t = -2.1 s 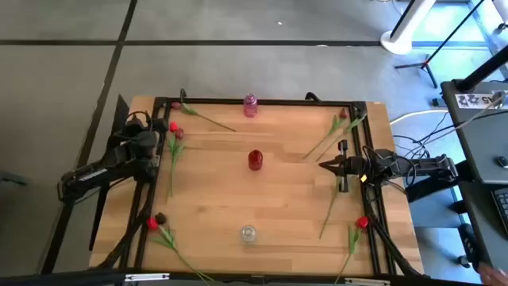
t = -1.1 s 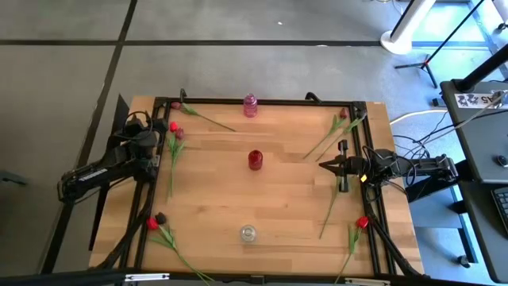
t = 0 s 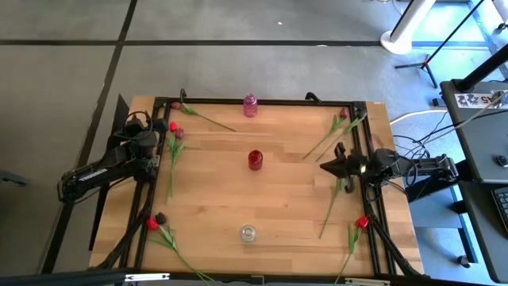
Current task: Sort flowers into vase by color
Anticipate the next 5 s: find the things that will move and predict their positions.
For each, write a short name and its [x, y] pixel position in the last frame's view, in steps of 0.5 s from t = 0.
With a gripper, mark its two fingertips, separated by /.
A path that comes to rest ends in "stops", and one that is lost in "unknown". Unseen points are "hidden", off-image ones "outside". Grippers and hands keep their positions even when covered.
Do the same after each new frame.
black tulip: [344, 133] [344, 133] [344, 133] [344, 133] [344, 133] [340, 133] [333, 131] [333, 130] [333, 129] [330, 141] [325, 171]
robot's right gripper: [321, 166]/[321, 166] [327, 142]/[327, 142] [314, 138]/[315, 138] [310, 120]/[320, 125] [331, 118]/[341, 125] [342, 119]/[350, 127] [333, 121]/[340, 128] [347, 121]/[351, 128] [350, 124]/[351, 128] [342, 119]/[342, 119] [311, 166]/[311, 166]

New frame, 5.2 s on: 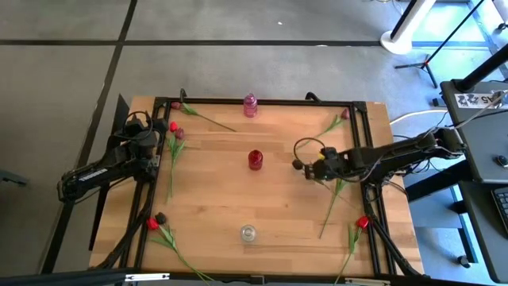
black tulip: [323, 184] [322, 188] [322, 190] [292, 167] [265, 140] [249, 124] [246, 131] [247, 141] [247, 148] stops
robot's right gripper: [315, 174]/[316, 174] [311, 187]/[314, 181] [311, 184]/[312, 181] [287, 163]/[287, 163] [250, 139]/[250, 138] [246, 111]/[246, 111] [242, 125]/[242, 124] [261, 148]/[265, 139] [312, 158]/[324, 151] [338, 176]/[347, 173] [338, 176]/[347, 174]

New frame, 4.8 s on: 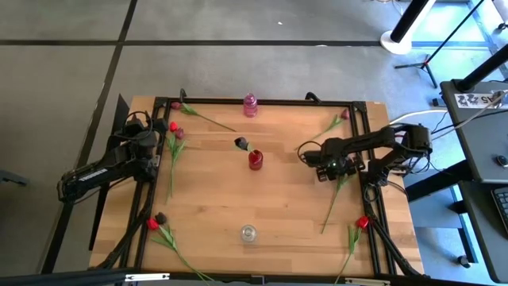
black tulip: [337, 191] [334, 184] [305, 145] [274, 116] [266, 124] [265, 128] [262, 135] stops
robot's right gripper: [340, 177]/[349, 175] [335, 170]/[336, 169] [290, 126]/[291, 125] [280, 99]/[280, 99] [266, 113]/[266, 113] [265, 117]/[265, 117] [265, 133]/[268, 127] [279, 128]/[283, 116] [281, 132]/[286, 121] [287, 119]/[292, 107] [302, 122]/[308, 108]

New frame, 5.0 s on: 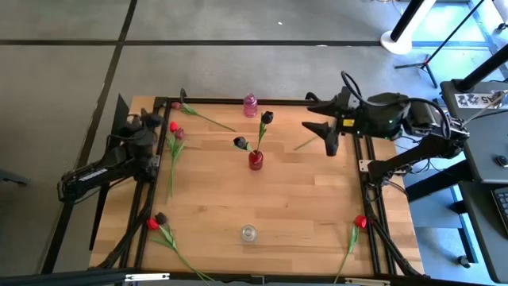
black tulip: [178, 248] [178, 248] [178, 248] [178, 248] [178, 248] [178, 248] [178, 248] [178, 248] [178, 242] [188, 216] [220, 176]
robot's left gripper: [136, 114]/[142, 108] [175, 106]/[175, 103] [169, 137]/[157, 145] [193, 139]/[182, 146] [206, 163]/[204, 169] [191, 219]/[197, 222] [163, 229]/[172, 228] [162, 223]/[171, 222] [164, 226]/[169, 225] [193, 202]/[193, 202] [236, 154]/[236, 154]
robot's right gripper: [302, 122]/[308, 108] [304, 116]/[311, 102] [305, 109]/[312, 94] [303, 109]/[311, 96] [304, 109]/[311, 96] [304, 107]/[312, 93] [324, 133]/[326, 117] [343, 135]/[345, 119] [339, 136]/[341, 120] [333, 127]/[336, 110] [332, 125]/[335, 107]

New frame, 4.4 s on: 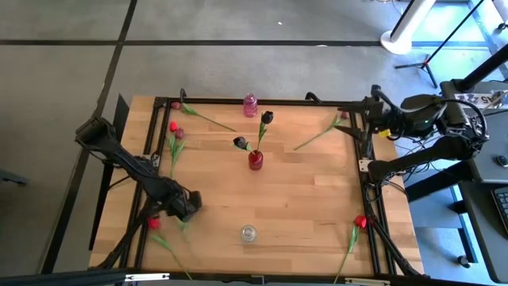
black tulip: [182, 224] [214, 184] [246, 145] [254, 137] [257, 138] [256, 140] [257, 142] [260, 152] [273, 164] stops
robot's left gripper: [182, 211]/[182, 211] [230, 159]/[230, 159] [251, 131]/[251, 132] [255, 121]/[255, 121] [260, 123]/[261, 123] [259, 124]/[259, 125] [261, 131]/[261, 131] [248, 139]/[251, 147] [242, 123]/[245, 133] [216, 119]/[218, 128] [212, 108]/[215, 115]
robot's right gripper: [334, 127]/[337, 110] [333, 127]/[335, 110] [333, 103]/[342, 87] [327, 102]/[337, 87] [324, 103]/[334, 88] [324, 103]/[333, 88] [324, 103]/[333, 89] [322, 105]/[331, 102] [320, 110]/[332, 113] [326, 118]/[334, 124] [327, 124]/[331, 128]

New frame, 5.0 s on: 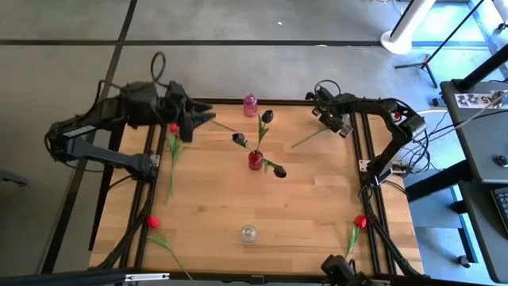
purple tulip: [322, 130] [296, 96] [271, 62] [265, 63] [264, 63] [252, 56] [240, 51] [245, 65] [247, 75] [240, 83] [240, 81]
robot's left gripper: [212, 108]/[215, 115] [220, 74]/[221, 78] [249, 58]/[249, 67] [259, 53]/[260, 60] [260, 52]/[260, 55] [254, 48]/[254, 48] [235, 37]/[235, 37] [241, 53]/[241, 53] [245, 66]/[245, 67] [231, 84]/[235, 87] [206, 67]/[210, 68]
robot's right gripper: [327, 124]/[331, 128] [303, 85]/[303, 85] [269, 61]/[269, 61] [262, 61]/[262, 61] [261, 63]/[261, 63] [260, 66]/[264, 57] [265, 57]/[272, 42] [267, 52]/[277, 39] stops

